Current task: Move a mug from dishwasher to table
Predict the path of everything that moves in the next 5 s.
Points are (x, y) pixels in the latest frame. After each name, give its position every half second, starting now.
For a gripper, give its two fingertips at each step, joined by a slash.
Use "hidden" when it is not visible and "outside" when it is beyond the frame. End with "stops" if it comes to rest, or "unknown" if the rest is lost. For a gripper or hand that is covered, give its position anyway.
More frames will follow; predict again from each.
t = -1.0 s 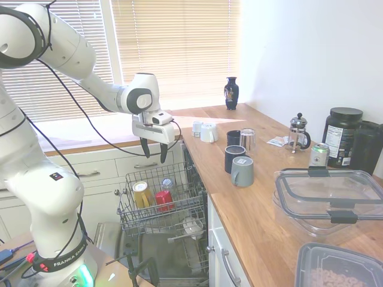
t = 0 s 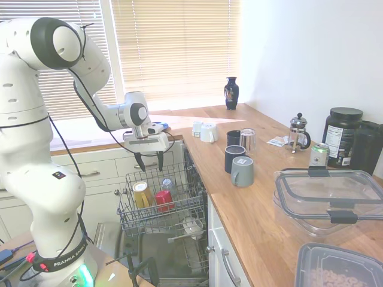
red mug: (164, 201) (164, 201) (164, 201) (164, 201) (164, 200) (164, 200) (164, 200) (163, 200) (165, 199) (165, 192) (162, 173)
gripper: (162, 170)/(147, 170) (171, 179)/(155, 181) (175, 192)/(159, 195) (175, 201)/(159, 206) (176, 204)/(161, 209) (174, 203)/(158, 208) (173, 203)/(160, 208) (170, 206)/(162, 209) (168, 208)/(166, 208) (168, 203)/(166, 204) (163, 180)/(161, 181)

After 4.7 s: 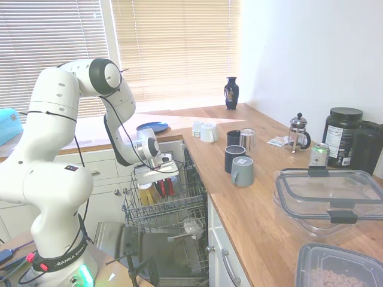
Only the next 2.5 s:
red mug: (165, 187) (160, 164) (174, 148) (190, 143) (199, 144) (205, 145)
gripper: (167, 195)/(165, 196) (161, 171)/(159, 172) (174, 156)/(172, 156) (190, 152)/(188, 152) (195, 154)/(194, 154) (204, 153)/(202, 154)

